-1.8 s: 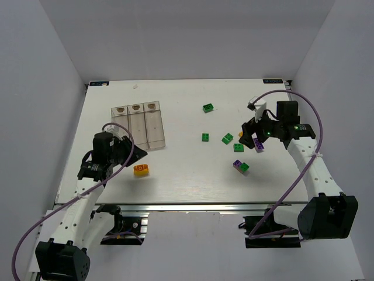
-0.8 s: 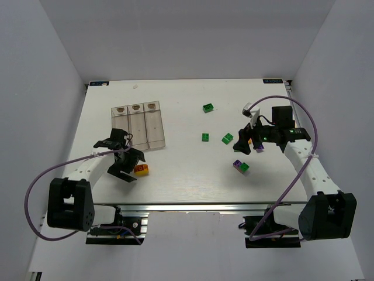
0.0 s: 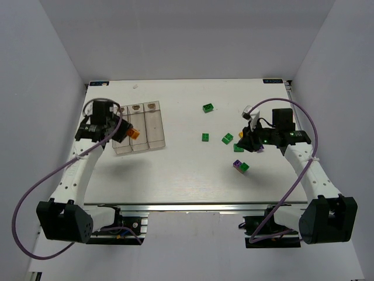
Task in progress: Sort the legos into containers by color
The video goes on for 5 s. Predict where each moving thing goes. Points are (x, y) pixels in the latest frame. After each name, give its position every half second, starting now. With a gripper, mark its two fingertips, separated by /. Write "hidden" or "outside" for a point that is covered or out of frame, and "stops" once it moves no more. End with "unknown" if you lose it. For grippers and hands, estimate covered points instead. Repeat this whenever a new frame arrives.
rounded yellow brick: (133, 133) (116, 128) (118, 129) (120, 130) hidden (120, 130) (120, 130) (120, 130) hidden (120, 130) hidden
long yellow brick: (245, 138) (245, 138) (245, 138) (245, 138) (245, 138) (230, 120) (178, 111) (131, 125) (116, 130) (123, 143) (123, 143)
robot's left gripper: (127, 133)/(131, 127) (110, 127)/(115, 123) (109, 131)/(121, 123) (132, 122)/(146, 114) (135, 131)/(148, 124) (134, 134)/(146, 128) (129, 130)/(142, 126) (120, 134)/(133, 130) (117, 142)/(130, 137) (120, 140)/(132, 135) (144, 129)/(146, 128)
robot's right gripper: (237, 144)/(239, 142) (235, 148)/(239, 142) (234, 149)/(243, 139) (243, 138)/(256, 132) (242, 136)/(251, 132) (238, 125)/(243, 122) (169, 113)/(170, 108) (120, 126)/(123, 123) (109, 131)/(112, 126) (112, 131)/(118, 122) (168, 88)/(173, 85)

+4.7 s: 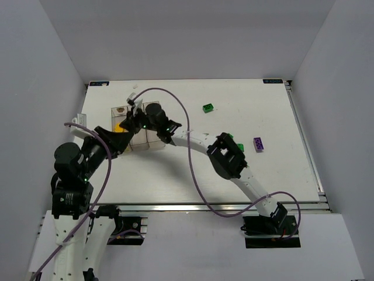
small green brick: (205, 137) (205, 137) (205, 137) (203, 137) hidden hidden hidden (143, 137) stops
green brick: (238, 148) (238, 148) (238, 148) (238, 148) (238, 148) (238, 148) (238, 148) (238, 148) (238, 148) hidden (215, 128)
robot's left gripper: (127, 134)/(132, 132) (155, 137)/(163, 132) (190, 137)/(204, 136) (193, 138)/(207, 140) (197, 138)/(203, 139) (175, 122)/(182, 121) (142, 128)/(149, 126) (132, 131)/(142, 128) (132, 130)/(146, 126) (131, 140)/(145, 134) (131, 140)/(143, 134)
robot's right gripper: (121, 123)/(122, 122) (201, 96)/(214, 90) (240, 126)/(241, 126) (241, 124)/(249, 122) (239, 129)/(246, 127) (230, 146)/(234, 142) (228, 149)/(237, 144) (229, 150)/(239, 143) (233, 154)/(243, 144) (237, 150)/(239, 144) (208, 127)/(209, 121)

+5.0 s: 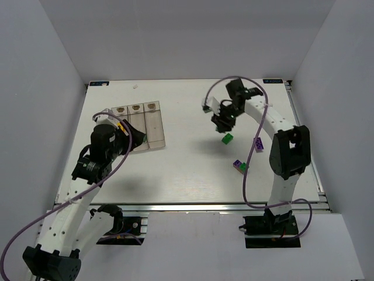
green brick: (220, 128) (162, 129) hidden (136, 135) stops
robot's left gripper: (130, 140)/(143, 134) (127, 137)/(138, 131) (124, 137)/(135, 130) (153, 130)/(154, 129) (187, 128)/(199, 126) (192, 115)/(208, 114) (200, 106)/(215, 106) (199, 106)/(213, 110) (203, 104)/(213, 110) (207, 109)/(212, 111) (173, 79)/(180, 78)
robot's right gripper: (219, 132)/(220, 126) (149, 136)/(149, 130) (131, 130)/(135, 124) (159, 104)/(159, 104) (227, 118)/(235, 115) (234, 131)/(242, 128) (234, 135)/(241, 132) (236, 132)/(243, 130) (237, 131)/(245, 129) (238, 134)/(245, 132) (236, 142)/(237, 141)

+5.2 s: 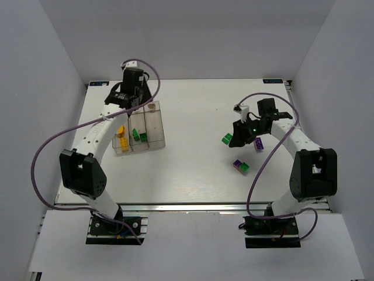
green brick: hidden (138, 122) (141, 129) (141, 129) (141, 129) (141, 129) hidden hidden (141, 129) hidden hidden
green brick: (227, 139) (227, 139) (227, 139) (227, 139) (227, 139) hidden hidden (137, 136) (136, 139) (135, 140) hidden
robot's left gripper: (143, 98)/(150, 96) (135, 124)/(141, 121) (131, 125)/(143, 120) (128, 126)/(141, 119) (124, 131)/(138, 123) (121, 132)/(134, 124) (122, 128)/(135, 120) (120, 131)/(132, 124) (128, 126)/(138, 121) (163, 133)/(165, 132) (180, 145)/(191, 142)
robot's right gripper: (229, 145)/(234, 143) (226, 143)/(237, 136) (224, 142)/(235, 134) (224, 144)/(234, 135) (225, 141)/(230, 135) (220, 137)/(225, 130) (158, 125)/(160, 117) (129, 127)/(132, 119) (131, 132)/(136, 120) (204, 101)/(207, 98) (238, 167)/(248, 155)

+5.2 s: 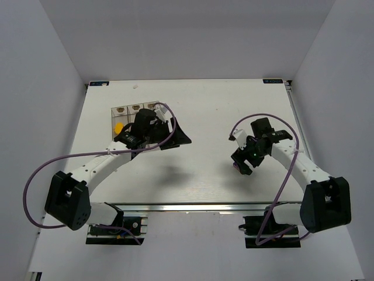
small green brick: hidden hidden hidden (219, 139) (209, 141) (207, 140) (207, 137) (204, 138) (185, 132) (152, 127) (131, 129)
purple brick: (238, 166) (238, 166) (227, 152) (213, 138) (203, 142) (200, 141) (175, 132) (156, 129) (155, 135) (158, 138) (158, 138)
robot's left gripper: (180, 145)/(191, 141) (174, 148)/(185, 144) (176, 147)/(187, 142) (191, 146)/(199, 140) (199, 142)/(205, 137) (200, 143)/(202, 141) (168, 128)/(171, 127) (151, 128)/(156, 127) (143, 120)/(157, 116) (110, 123)/(110, 123) (105, 140)/(105, 140)
robot's right gripper: (241, 172)/(251, 160) (242, 171)/(249, 162) (238, 166)/(242, 161) (216, 142)/(218, 137) (208, 145)/(209, 139) (207, 144)/(207, 139) (206, 140)/(208, 135) (205, 141)/(206, 135) (185, 137)/(186, 132) (151, 128)/(153, 124) (124, 133)/(127, 128)

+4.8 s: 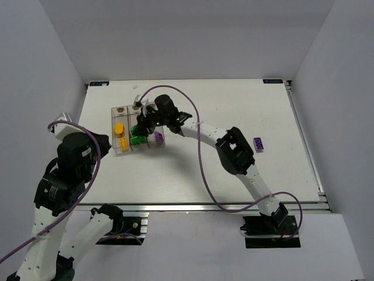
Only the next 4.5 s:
long purple brick: (258, 145) (258, 145) (258, 145) (258, 145) (258, 145) (243, 135) (203, 124) (163, 123) (155, 125) (154, 125)
robot's left gripper: (106, 135)/(106, 135) (107, 142)/(109, 141) (116, 138)/(118, 137) (144, 138)/(144, 138) (151, 133)/(151, 133) (148, 135)/(148, 135) (142, 136)/(142, 136) (130, 143)/(131, 142) (131, 144)/(131, 144) (137, 147)/(150, 139)
robot's right gripper: (133, 133)/(135, 128) (130, 130)/(133, 125) (136, 128)/(139, 123) (214, 106)/(220, 104) (250, 139)/(267, 136) (255, 139)/(261, 139) (199, 123)/(202, 119) (154, 118)/(158, 114) (157, 120)/(161, 117) (205, 115)/(218, 108)

